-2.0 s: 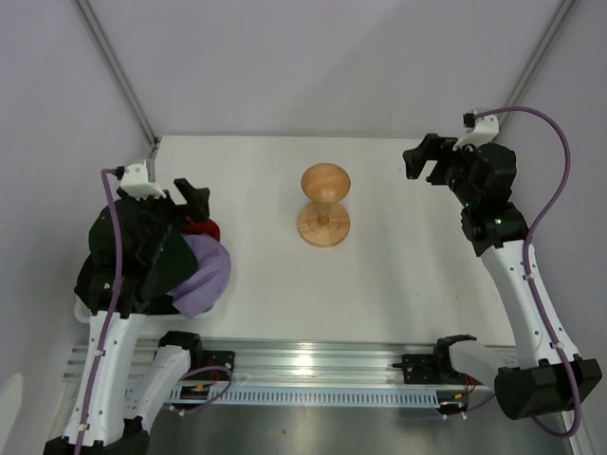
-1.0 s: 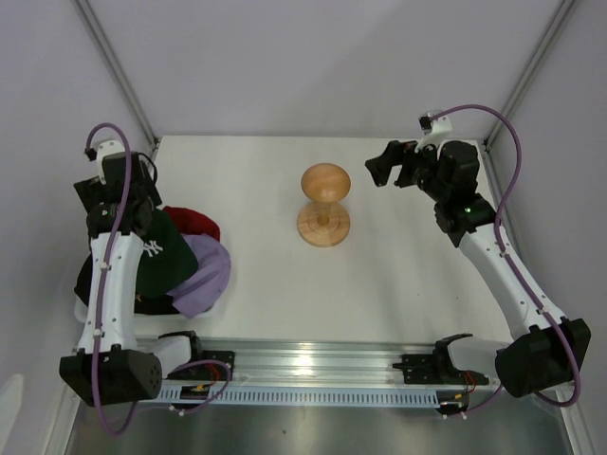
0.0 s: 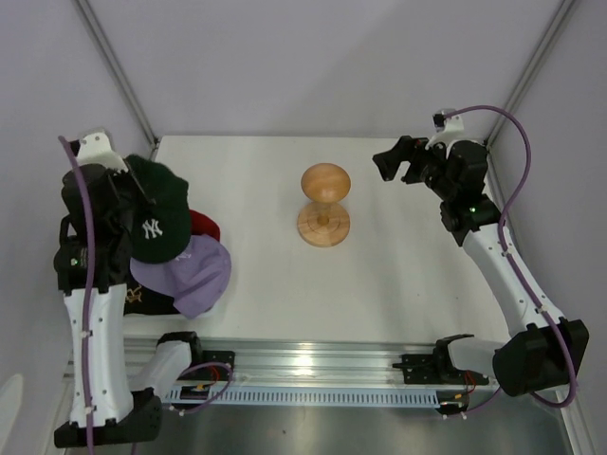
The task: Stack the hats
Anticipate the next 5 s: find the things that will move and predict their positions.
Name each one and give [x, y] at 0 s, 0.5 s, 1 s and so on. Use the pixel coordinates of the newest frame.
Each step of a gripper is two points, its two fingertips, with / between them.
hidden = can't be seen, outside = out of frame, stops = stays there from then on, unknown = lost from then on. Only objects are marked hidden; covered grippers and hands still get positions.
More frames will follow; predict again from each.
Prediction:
dark green NY cap: [153, 209] [258, 168] [326, 179] [325, 196] [325, 202] stops
robot's left gripper: [138, 182]/[138, 182] [261, 140]/[261, 140] [334, 152]/[334, 152] [323, 162]/[348, 169] [273, 166]/[305, 169] [278, 198]/[305, 197] [301, 176]/[323, 177] [308, 169]/[325, 169] [306, 170]/[326, 169] [235, 174]/[267, 170] [220, 237]/[253, 243]
robot's right gripper: [376, 156]/[404, 153] [390, 165]/[413, 173] [413, 173]/[436, 183] [397, 178]/[420, 187] [367, 175]/[390, 181] [349, 176]/[369, 177] [327, 171]/[345, 166] [329, 160]/[334, 160] [326, 160]/[344, 160] [357, 135]/[387, 130] [374, 147]/[403, 143]

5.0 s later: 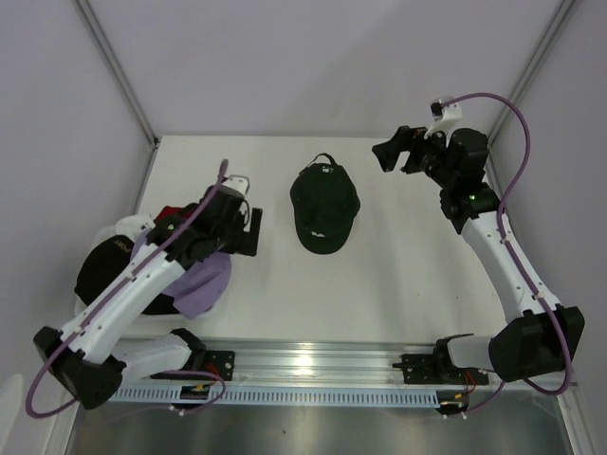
purple LA cap: [182, 270] [182, 270] [192, 261] [268, 196] [313, 185] [330, 201] [325, 201] [325, 201] [324, 200] [326, 198] [322, 203]
robot's left gripper: [220, 237]/[254, 243] [206, 257]/[231, 266] [224, 247]/[224, 247] [257, 160]/[257, 160] [292, 169]/[292, 169] [316, 183]/[316, 183] [314, 187]/[314, 187] [314, 188]/[314, 188] [315, 187]/[315, 187] [316, 184]/[320, 178] [261, 182]/[288, 165]
robot's right gripper: [374, 147]/[403, 143] [375, 153]/[403, 149] [383, 151]/[411, 151] [391, 152]/[417, 155] [368, 161]/[385, 158] [362, 165]/[378, 167] [354, 173]/[368, 179] [346, 191]/[359, 200] [351, 187]/[351, 187] [351, 166]/[352, 167] [350, 166]/[355, 169]

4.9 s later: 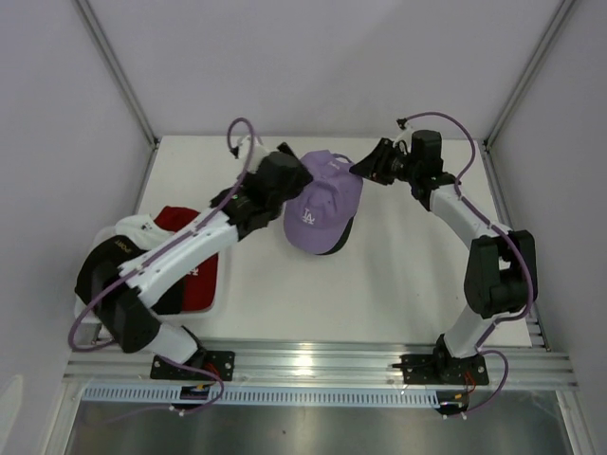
robot's left gripper: [278, 186]/[304, 168] [250, 178]/[273, 167] [275, 228]/[293, 222] [284, 239]/[299, 238] [297, 233]/[299, 233] [305, 239]/[305, 239] [301, 250]/[301, 250] [292, 250]/[304, 246] [261, 167]/[287, 169] [291, 195]/[313, 196] [308, 193]/[312, 193]
robot's right gripper: [351, 169]/[355, 172] [344, 169]/[346, 169] [340, 168]/[342, 168] [337, 172]/[340, 172] [336, 173]/[339, 174] [341, 171]/[343, 171] [334, 152]/[337, 152] [317, 150]/[325, 150] [334, 126]/[364, 125] [371, 169]/[396, 174] [346, 183]/[364, 186]

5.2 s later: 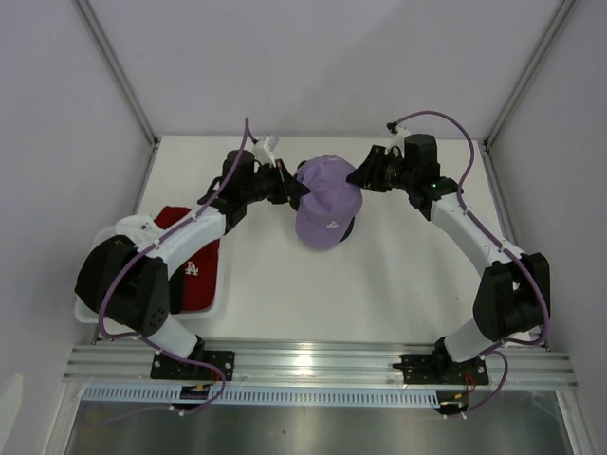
robot's left gripper: [308, 190]/[308, 190] [306, 194]/[306, 194] [297, 200]/[306, 198] [284, 209]/[304, 205] [225, 184]/[257, 179] [134, 257]/[162, 229] [115, 283]/[123, 245] [110, 246]/[130, 212] [113, 246]/[136, 215] [114, 251]/[138, 220] [112, 252]/[135, 221]
robot's right gripper: [347, 178]/[353, 179] [339, 162]/[339, 162] [330, 158]/[338, 159] [327, 162]/[352, 162] [361, 131]/[391, 128] [347, 160]/[372, 157] [323, 168]/[343, 160] [237, 204]/[251, 187] [192, 283]/[204, 275] [177, 282]/[189, 276] [166, 284]/[175, 279]

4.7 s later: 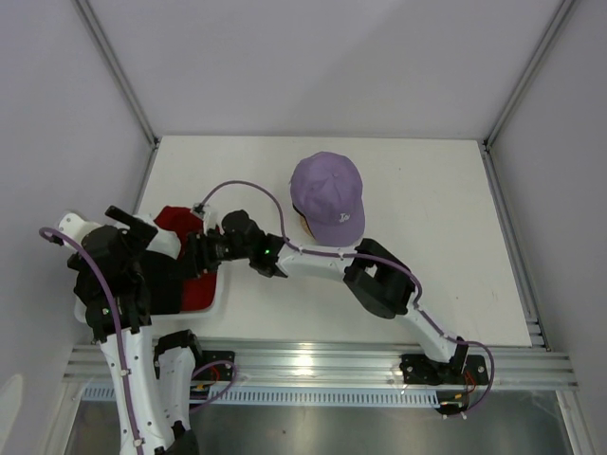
black cap with gold R: [127, 278] [128, 276] [137, 256] [189, 197] [269, 142] [299, 149] [324, 163] [329, 184] [331, 198] [333, 203] [333, 203]
white NY cap: [142, 246] [142, 246] [140, 260] [156, 259] [186, 222] stops
robot's left gripper: [114, 251]/[137, 220] [111, 252]/[134, 221] [98, 245]/[124, 213] [88, 209]/[124, 183] [128, 189]/[160, 172] [148, 199]/[175, 182] [151, 199]/[177, 182] [154, 198]/[180, 183] [156, 197]/[181, 182] [155, 197]/[181, 182] [162, 195]/[189, 182]
robot's right gripper: [170, 277]/[181, 271] [171, 286]/[171, 286] [179, 268]/[179, 268] [232, 205]/[232, 205] [309, 166]/[309, 166] [325, 172]/[325, 172] [360, 186]/[360, 186] [350, 203]/[350, 203] [357, 227]/[357, 227] [355, 236]/[355, 236] [361, 240]/[366, 251]

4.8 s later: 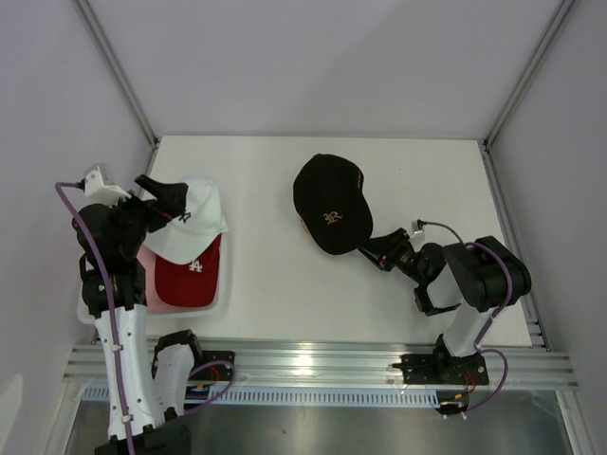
white NY cap: [187, 221] [187, 221] [187, 221] [187, 221] [187, 221] [187, 221] [186, 221] [185, 222] [189, 214] [202, 185] [221, 161]
robot's left gripper: [158, 199]/[184, 184] [192, 190]/[221, 184] [273, 193]/[300, 194] [289, 189]/[314, 191] [262, 178]/[293, 179] [169, 188]/[202, 177] [181, 176]/[210, 185] [180, 170]/[196, 191] [178, 175]/[189, 196] [189, 194]/[189, 196] [214, 142]/[214, 142]
robot's right gripper: [358, 239]/[359, 244] [382, 183]/[402, 190] [340, 167]/[354, 166] [341, 162]/[351, 162] [344, 161]/[366, 162] [289, 162]/[311, 150] [297, 173]/[319, 162] [330, 153]/[354, 146] [341, 150]/[368, 143] [349, 145]/[377, 138] [364, 145]/[389, 148]

